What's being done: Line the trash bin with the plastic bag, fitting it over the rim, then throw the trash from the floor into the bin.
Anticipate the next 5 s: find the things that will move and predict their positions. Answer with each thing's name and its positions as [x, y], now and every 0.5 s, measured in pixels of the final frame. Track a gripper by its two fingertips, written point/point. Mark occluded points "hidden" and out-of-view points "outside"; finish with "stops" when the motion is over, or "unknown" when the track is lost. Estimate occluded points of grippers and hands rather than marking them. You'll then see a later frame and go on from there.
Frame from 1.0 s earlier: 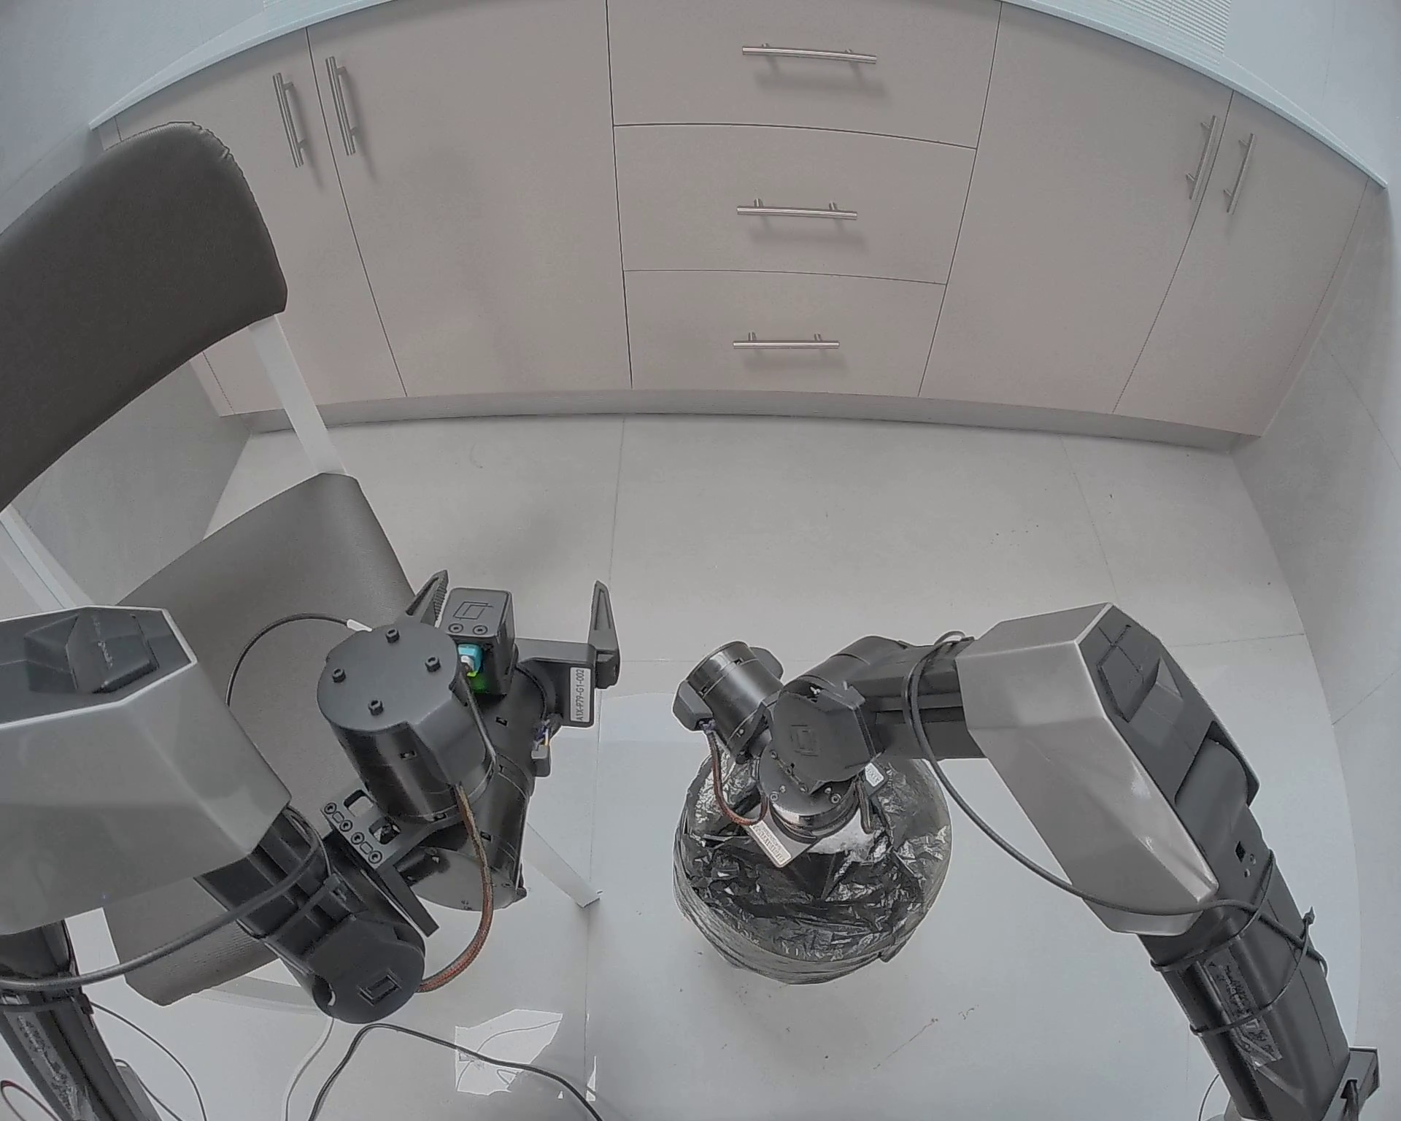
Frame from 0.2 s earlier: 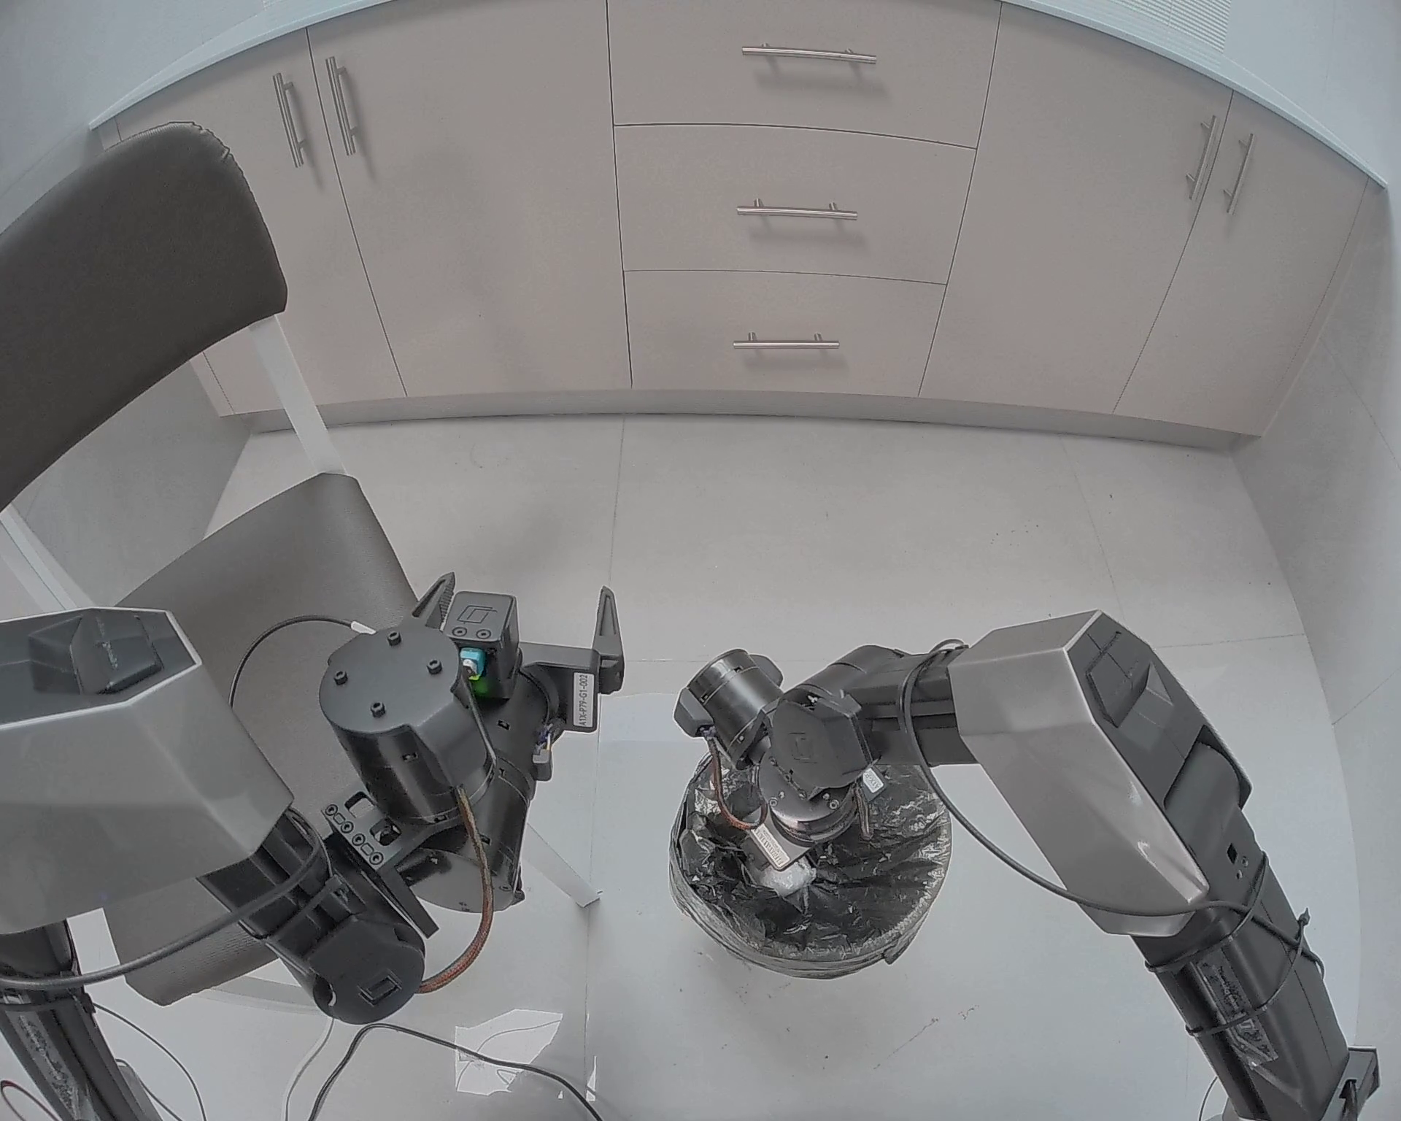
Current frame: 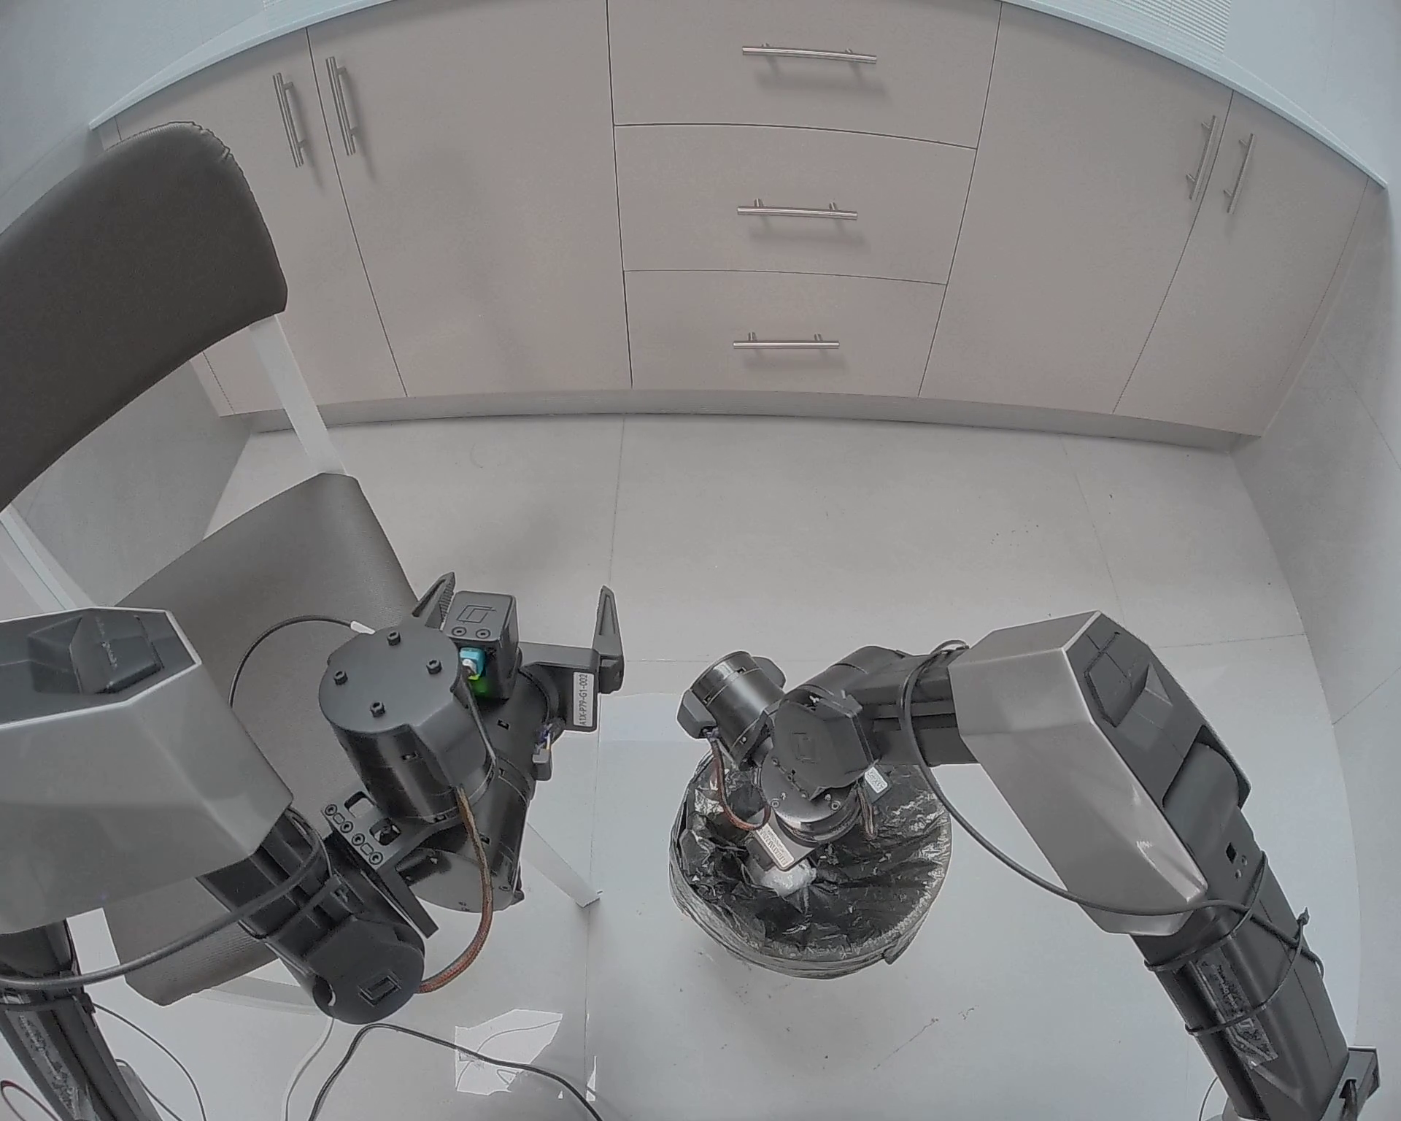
robot's left gripper: [454, 592]/[600, 605] [433, 570]/[583, 581] [324, 572]/[478, 597] [141, 687]/[276, 737] outside/[76, 845] outside/[19, 912] outside/[86, 942] [38, 936]/[139, 979] [25, 935]/[124, 969] stops
robot's right gripper: [787, 849]/[871, 783] [881, 835]/[965, 764] [1000, 827]/[1089, 748] [1123, 796]/[1218, 711] [1324, 650]/outside outside outside outside outside outside [1305, 957]/[1381, 906]

